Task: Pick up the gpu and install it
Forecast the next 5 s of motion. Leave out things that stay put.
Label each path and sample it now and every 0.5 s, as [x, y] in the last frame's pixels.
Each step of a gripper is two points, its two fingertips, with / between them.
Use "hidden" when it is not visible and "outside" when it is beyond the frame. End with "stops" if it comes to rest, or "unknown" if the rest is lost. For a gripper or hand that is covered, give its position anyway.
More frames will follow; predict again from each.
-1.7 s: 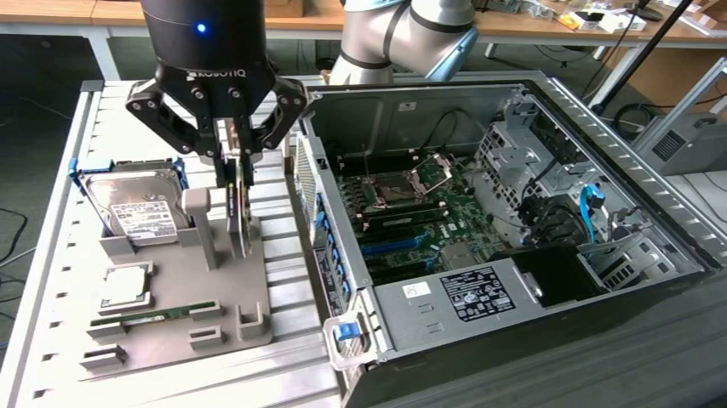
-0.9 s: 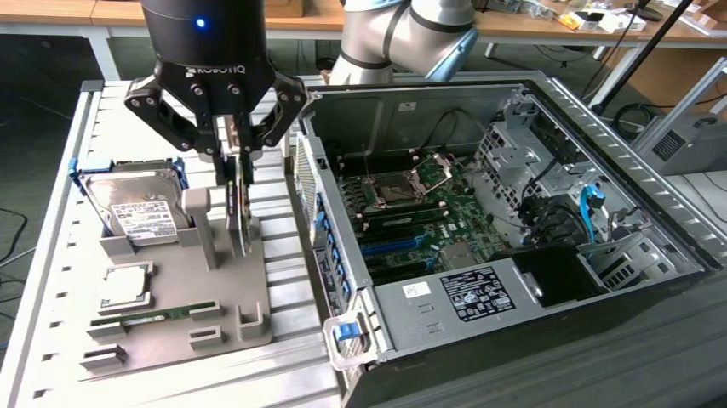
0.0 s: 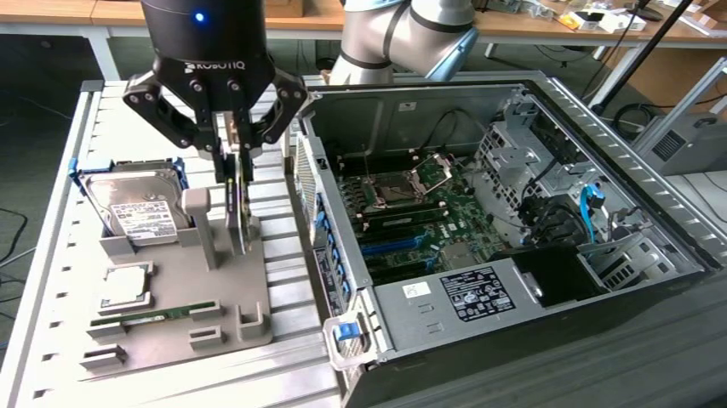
graphics card: [235, 184] [235, 181] [235, 179] [235, 177] [234, 174] [234, 172] [234, 169] [233, 165] [233, 161] [232, 156] [232, 152]
gripper: [245, 173]/[226, 175] [245, 172]/[225, 173] [245, 170]/[225, 171] [245, 168]/[225, 170] [245, 167]/[224, 168] [244, 165]/[224, 166] [244, 157]/[223, 159] [242, 148]/[221, 149] stops

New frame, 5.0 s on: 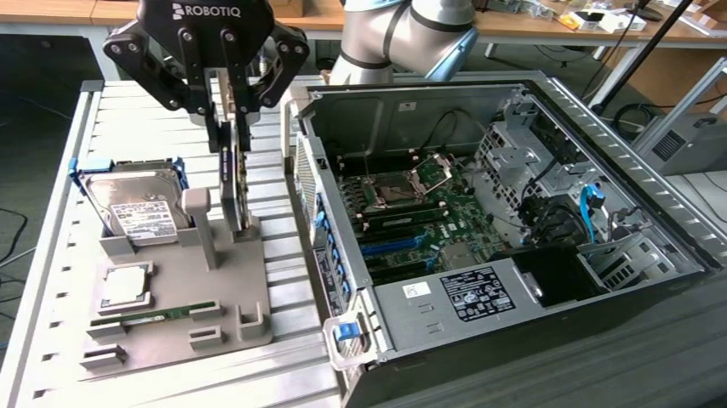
graphics card: [232, 152] [233, 151] [235, 151] [236, 150] [239, 150] [242, 149] [245, 148] [248, 148] [251, 148] [255, 147] [258, 147]
gripper: [242, 143]/[220, 144] [242, 142]/[220, 144] [242, 142]/[220, 144] [246, 142]/[225, 143] [251, 141]/[229, 143] [254, 141]/[233, 142] [258, 141]/[236, 142] [260, 141]/[239, 142] [263, 140]/[242, 142] [267, 140]/[246, 141] [269, 140]/[248, 141]

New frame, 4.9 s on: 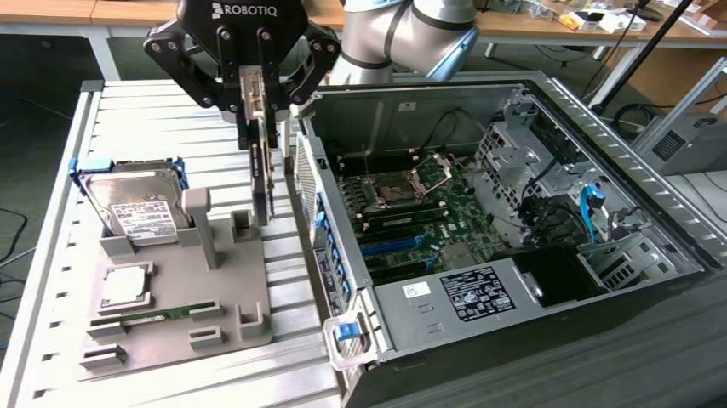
graphics card: [258, 147] [261, 147] [264, 146] [267, 146] [270, 145] [273, 145] [275, 145] [278, 145] [282, 144] stops
gripper: [269, 140]/[248, 141] [271, 140]/[250, 141] [273, 140]/[252, 141] [276, 139]/[256, 140] [281, 139]/[260, 140] [283, 139]/[263, 140] [286, 139]/[265, 140] [289, 138]/[268, 139] [292, 138]/[271, 139] stops

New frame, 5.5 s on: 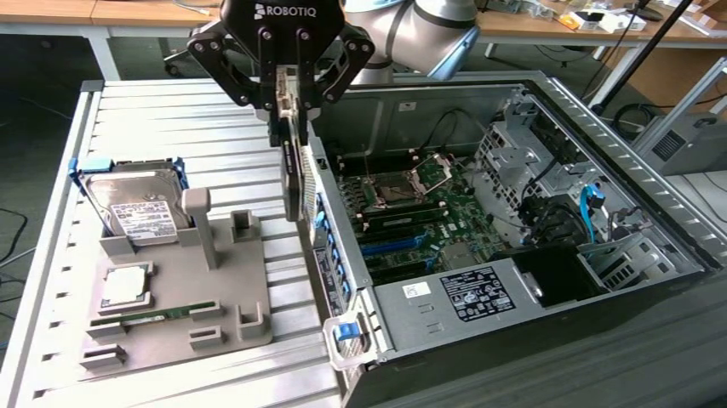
graphics card: [291, 144] [293, 144] [296, 144] [299, 144] [302, 144] [304, 144] [307, 144] [310, 144] [313, 144] stops
gripper: [299, 137]/[279, 139] [302, 137]/[282, 138] [304, 137]/[284, 138] [306, 137]/[286, 138] [309, 137]/[289, 138] [312, 136]/[292, 137] [315, 136]/[295, 137] [317, 136]/[297, 137] [319, 136]/[300, 137] stops

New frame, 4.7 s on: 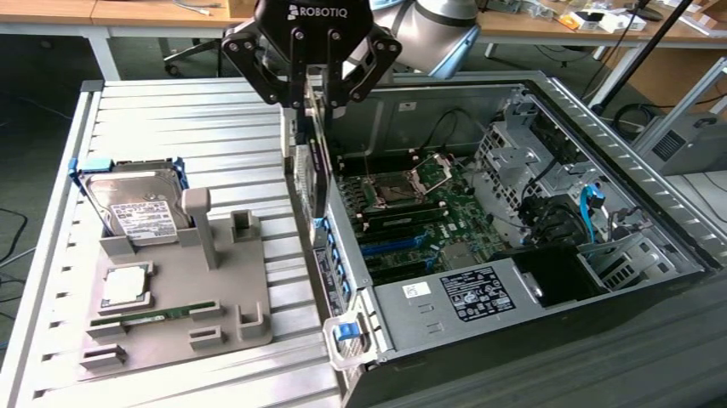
graphics card: [317, 144] [319, 144] [322, 144] [324, 144] [326, 144] [329, 144] [332, 145] [335, 145] [338, 145] [342, 146] [345, 146]
gripper: [323, 135]/[303, 136] [325, 135]/[305, 136] [327, 135]/[308, 136] [329, 135]/[310, 136] [331, 135]/[312, 136] [333, 134]/[314, 135] [336, 134]/[317, 135] [340, 134]/[321, 135] [343, 134]/[324, 135] [347, 133]/[328, 134] [350, 133]/[331, 134]

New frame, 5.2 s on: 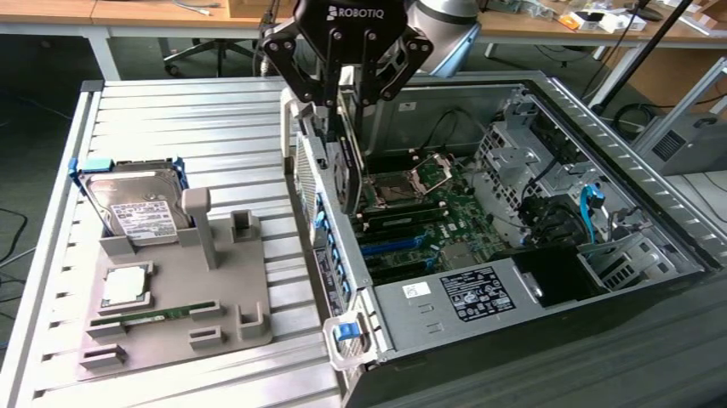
graphics card: [346, 146] [349, 147] [352, 147] [355, 147] [358, 147] [361, 147] [364, 147] [366, 147] [369, 147] stops
gripper: [351, 133]/[332, 134] [353, 133]/[335, 134] [356, 133]/[338, 134] [360, 132]/[341, 133] [363, 132]/[344, 133] [366, 132]/[347, 133] [368, 132]/[350, 132] [371, 131]/[353, 132] [374, 131]/[356, 132] stops

